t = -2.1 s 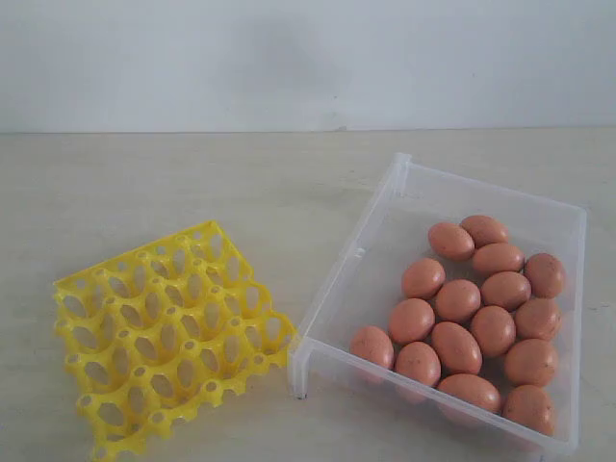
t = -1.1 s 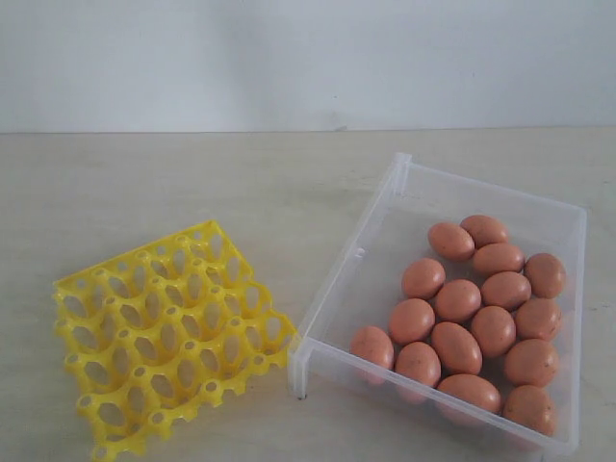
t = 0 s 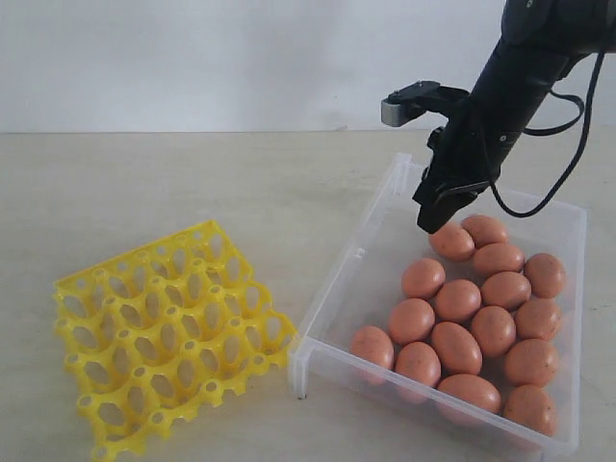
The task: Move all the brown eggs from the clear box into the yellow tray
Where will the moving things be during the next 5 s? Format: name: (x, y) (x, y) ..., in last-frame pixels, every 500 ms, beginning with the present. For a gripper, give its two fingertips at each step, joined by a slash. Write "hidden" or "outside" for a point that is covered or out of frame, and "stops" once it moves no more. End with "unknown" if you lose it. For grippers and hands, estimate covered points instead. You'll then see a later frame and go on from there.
brown egg: (450, 241) (450, 241) (452, 241) (452, 244) (449, 227) (445, 205) (455, 198) (386, 117) (257, 98) (127, 155) (28, 206)
robot's right gripper: (424, 227)/(429, 223) (409, 213)/(433, 190) (419, 236)/(445, 214) (420, 257)/(445, 236) (423, 260)/(443, 245) (411, 217)/(435, 205) (403, 191)/(435, 189) (385, 93)/(432, 92) (100, 59)/(153, 68) outside/(12, 202) outside/(20, 175)

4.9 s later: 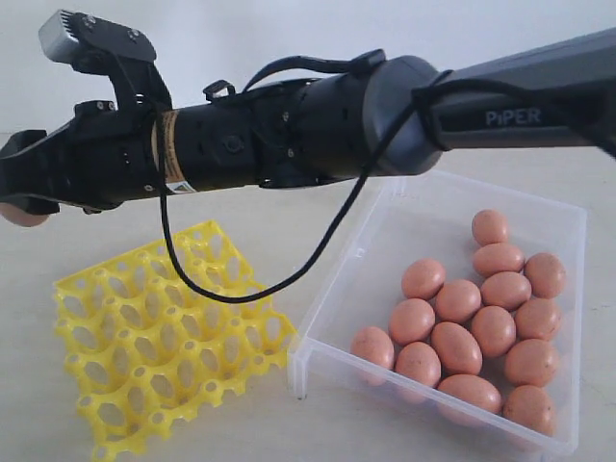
brown egg: (23, 200) (46, 231) (69, 262) (67, 275) (72, 285) (73, 288) (79, 283) (87, 284) stops
robot's right gripper: outside/(16, 178) (12, 233)/(50, 215) (45, 283)/(76, 261) (27, 297)/(56, 268) (47, 299)/(77, 272) (45, 302)/(75, 275) (41, 310)/(82, 268) (50, 211)/(100, 177) (210, 140)/(211, 139) (375, 183)/(375, 183) (462, 270)/(478, 266)

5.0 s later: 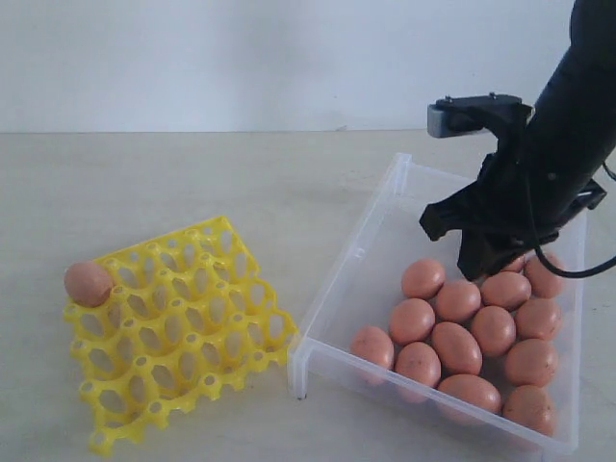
brown egg: (493, 331) (493, 331) (493, 331) (492, 332) (490, 332) (486, 333) (486, 333) (420, 214) hidden (203, 64) (231, 137)
brown egg: (456, 348) (456, 348) (456, 348) (456, 348) (452, 349) (444, 351) (443, 351) (457, 336) (474, 325) (479, 325) (479, 326)
brown egg: (423, 278) (423, 278) (423, 278) (423, 278) (420, 278) (416, 275) (414, 270) (394, 251) (412, 259) (423, 267) (425, 269)
brown egg: (457, 300) (457, 300) (457, 300) (456, 301) (452, 300) (445, 298) (440, 294) (427, 269) (447, 278) (458, 285) (461, 287)
brown egg: (411, 321) (411, 321) (411, 321) (411, 321) (409, 320) (405, 315) (402, 306) (411, 296) (418, 312) (423, 326) (425, 330)
robot's right gripper: (462, 270)/(478, 266) (475, 286)/(530, 277) (444, 290)/(483, 297) (480, 315)/(521, 318) (469, 332)/(508, 336) (453, 343)/(508, 349) (459, 343)/(501, 347) (409, 220)/(450, 222) (207, 61)/(257, 53) (159, 64)/(212, 54) (216, 177)/(242, 133)

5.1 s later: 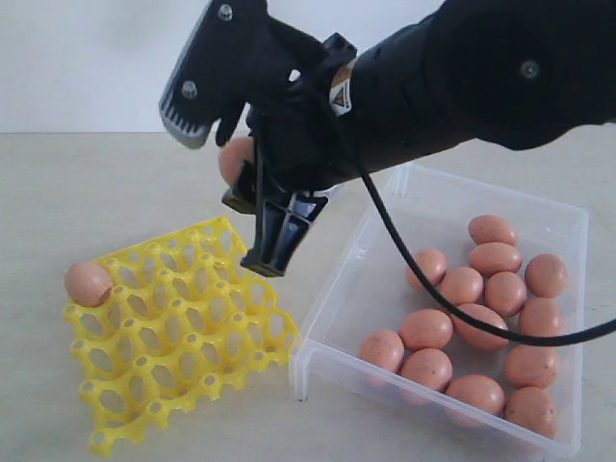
brown egg: (241, 162) hidden hidden (68, 141) (84, 204) (121, 246) (127, 255) (131, 259) (135, 263) stops
robot's right gripper: (230, 197)/(249, 149) (179, 99)/(193, 40) outside (24, 125)/(57, 148) (48, 219)/(86, 211) (98, 266)/(131, 246) (107, 272)/(139, 250) (111, 251)/(145, 229) (177, 68)/(178, 68) (316, 164)/(317, 164) (434, 289)/(434, 289)

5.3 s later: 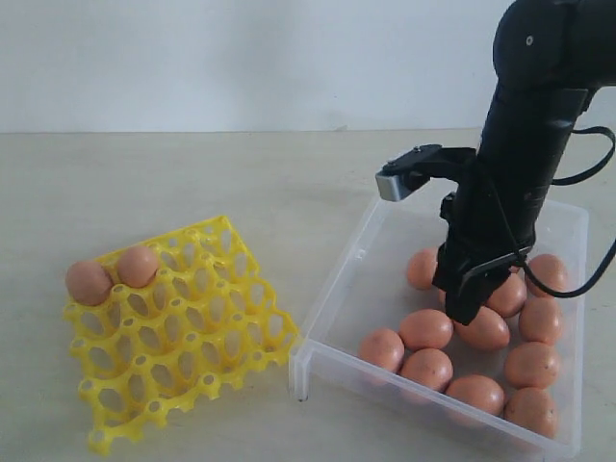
brown egg: (480, 327) (480, 327) (480, 326) (472, 325) (435, 275) (208, 192) (110, 204) (50, 245) (133, 445) hidden (166, 132)
brown egg: (425, 269) (424, 268) (420, 266) (418, 264) hidden (449, 263) stops
brown egg: (461, 287) hidden (453, 284) hidden (460, 297) (465, 301) stops
brown egg: (425, 330) (425, 330) (425, 330) (418, 326) (407, 322) (402, 322) (417, 318) (433, 314) stops
robot's right gripper: (454, 318)/(468, 300) (455, 323)/(475, 290) (463, 342)/(480, 309) (462, 338)/(477, 313) (427, 282)/(459, 269) (173, 162)/(203, 150) (126, 230)/(155, 210) (29, 242)/(60, 234) (125, 460)/(126, 406) outside (156, 123)/(195, 130)

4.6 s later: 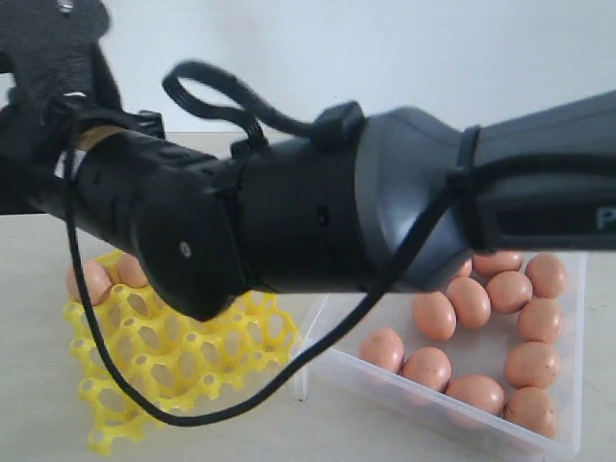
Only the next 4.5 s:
brown egg: hidden (166, 132) (163, 231) (170, 234) (177, 236) (184, 239) (183, 246) stops
robot's right gripper: outside/(4, 134) (143, 128)/(179, 134) (140, 236)/(172, 226) (165, 236)/(195, 223) (166, 241)/(196, 228) (167, 245)/(197, 231) (163, 256)/(203, 234) (198, 170)/(243, 156) (453, 209)/(454, 208) (452, 267)/(453, 267)

